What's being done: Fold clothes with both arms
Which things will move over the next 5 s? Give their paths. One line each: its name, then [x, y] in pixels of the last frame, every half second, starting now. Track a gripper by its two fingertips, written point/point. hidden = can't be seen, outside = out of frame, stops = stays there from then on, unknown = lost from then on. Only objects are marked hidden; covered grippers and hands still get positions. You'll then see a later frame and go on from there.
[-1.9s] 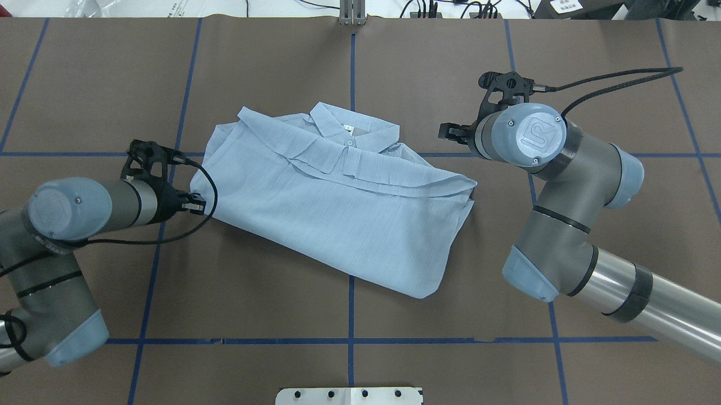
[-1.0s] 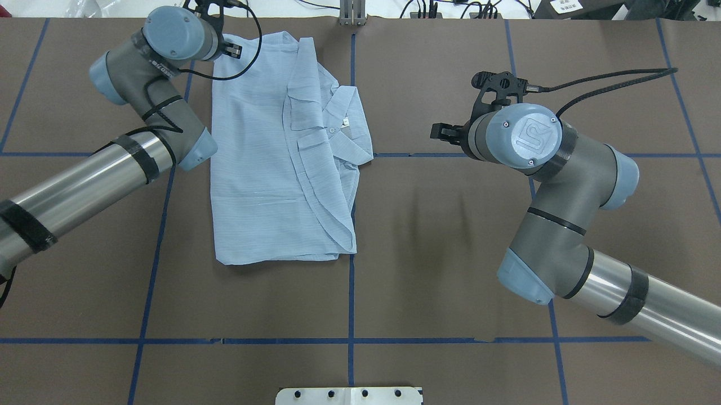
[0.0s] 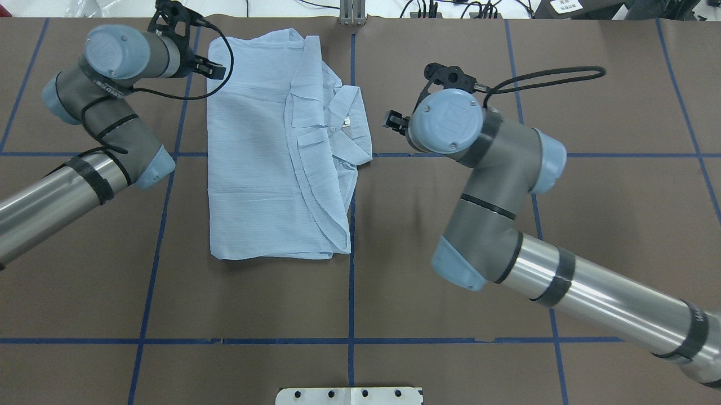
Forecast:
light blue shirt: [282, 149] [282, 149] [282, 149] [282, 149] [282, 149] [306, 161] [335, 176] stops
robot's left gripper: [184, 60]/[219, 77] [183, 68]/[218, 84] [183, 69]/[218, 85] [183, 69]/[218, 84] [185, 71]/[220, 86] [195, 80]/[229, 94] [192, 83]/[226, 97] [195, 89]/[229, 104] [194, 101]/[226, 116] stops
robot's right gripper: [383, 127]/[421, 145] [353, 137]/[384, 160] [353, 144]/[376, 162] [353, 144]/[370, 158] [357, 152]/[359, 153] [395, 165]/[396, 166] [422, 184]/[423, 186] [385, 167]/[413, 179] [339, 172]/[378, 183] [336, 199]/[374, 196] [340, 203]/[377, 196]

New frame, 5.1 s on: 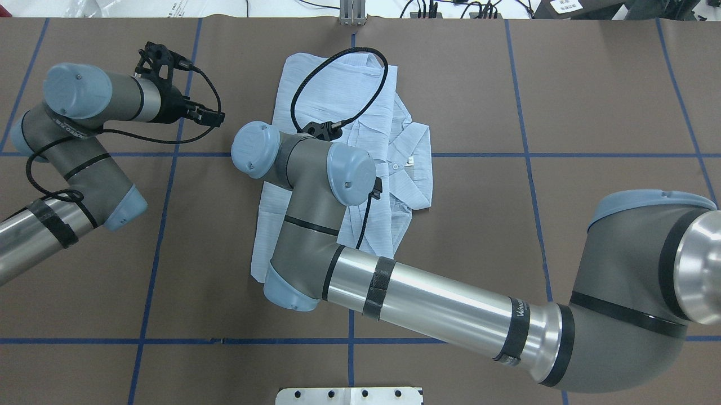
robot's left gripper: [191, 102]/[223, 117] [191, 102]/[223, 118] [191, 103]/[223, 118] [191, 103]/[223, 118] [191, 103]/[223, 118] [190, 104]/[222, 119] [189, 105]/[221, 120] [194, 103]/[227, 116] [220, 156]/[254, 164] [244, 244]/[283, 247] [245, 260]/[278, 260]
robot's right gripper: [341, 203]/[377, 195] [345, 200]/[380, 192] [349, 199]/[384, 190] [355, 196]/[390, 186] [369, 186]/[403, 173] [428, 192]/[465, 177] [485, 185]/[528, 165] [444, 167]/[493, 163] [425, 161]/[470, 176] [420, 166]/[465, 182] [419, 168]/[464, 183]

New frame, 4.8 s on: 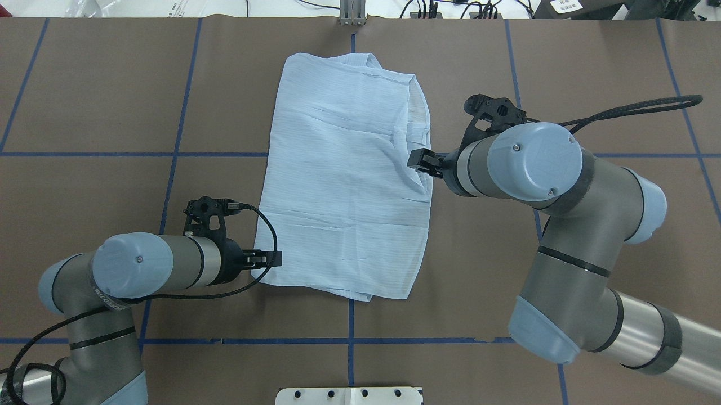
robot's left gripper: [245, 258]/[281, 258] [246, 262]/[278, 262] [257, 269]/[275, 269] [268, 274]/[270, 274] [270, 270]/[270, 270] [280, 285]/[281, 285] [285, 296]/[286, 296] stops
robot's right gripper: [420, 167]/[464, 183] [419, 168]/[463, 184] [421, 170]/[465, 186] [422, 173]/[466, 188] [409, 202]/[449, 223] [389, 253]/[426, 280] [379, 264]/[416, 293] [376, 265]/[409, 295] [374, 268]/[404, 296] [370, 271]/[398, 298] [372, 280]/[383, 292]

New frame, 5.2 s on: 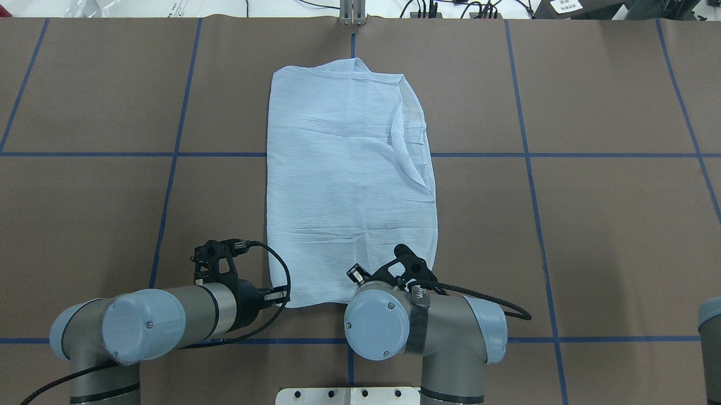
light blue shirt: [350, 186] [350, 186] [350, 186] [350, 186] [350, 186] [350, 186] [350, 186] [350, 186] [349, 189] [347, 202] [345, 207]
robot's left gripper: [283, 293]/[284, 293] [284, 293]/[284, 293] [285, 293]/[285, 293] [286, 294]/[286, 294] [286, 294]/[286, 294] [285, 295]/[286, 294] [285, 295]/[285, 295] [284, 295]/[285, 295] [287, 296]/[287, 296] [292, 304]/[293, 304] [287, 321]/[287, 321]
robot's right gripper: [372, 284]/[381, 294] [375, 290]/[375, 290] [378, 289]/[378, 289] [374, 284]/[391, 300] [365, 285]/[397, 316] [366, 287]/[395, 317] [373, 293]/[386, 308] [373, 289]/[381, 297] [378, 285]/[379, 285] [395, 284]/[396, 285] [412, 313]/[413, 314]

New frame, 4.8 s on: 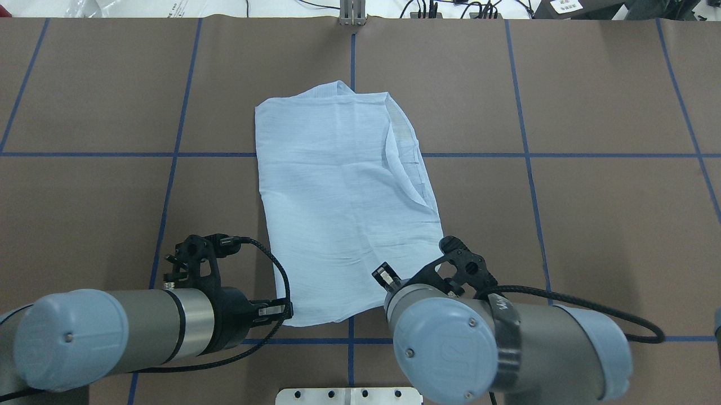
light blue shirt: [346, 206] [344, 210] [342, 213] [341, 205] [340, 196] [339, 188] stops
robot's left gripper: [287, 315]/[287, 315] [284, 305]/[285, 305] [271, 202]/[271, 202] [253, 149]/[254, 149] [261, 138]/[262, 138] [254, 135]/[266, 135] [228, 133]/[267, 142] [221, 139]/[260, 149] [220, 138]/[259, 149] [152, 124]/[189, 143] [8, 98]/[42, 129]
robot's right gripper: [409, 307]/[410, 308] [402, 296]/[402, 297] [384, 219]/[384, 220] [360, 149]/[361, 150] [352, 120]/[353, 121] [347, 112]/[357, 118] [337, 93]/[373, 112] [392, 130]/[434, 145] [392, 174]/[436, 188] [457, 135]/[504, 138] [624, 108]/[672, 97]

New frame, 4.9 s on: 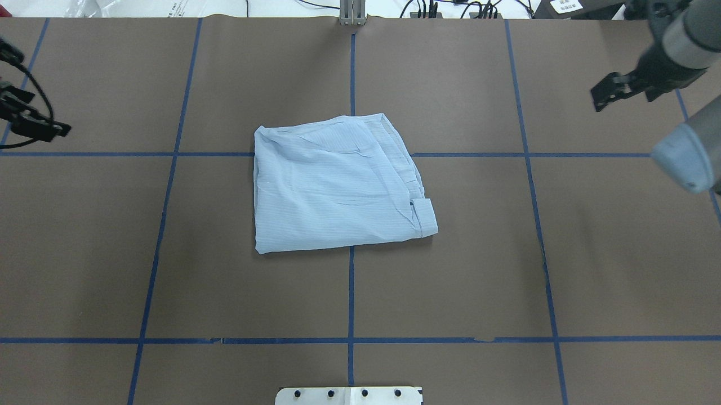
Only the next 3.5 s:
robot's left gripper: [27, 100]/[61, 130] outside outside outside outside outside outside outside
robot's right gripper: [600, 108]/[649, 98] outside outside outside stops

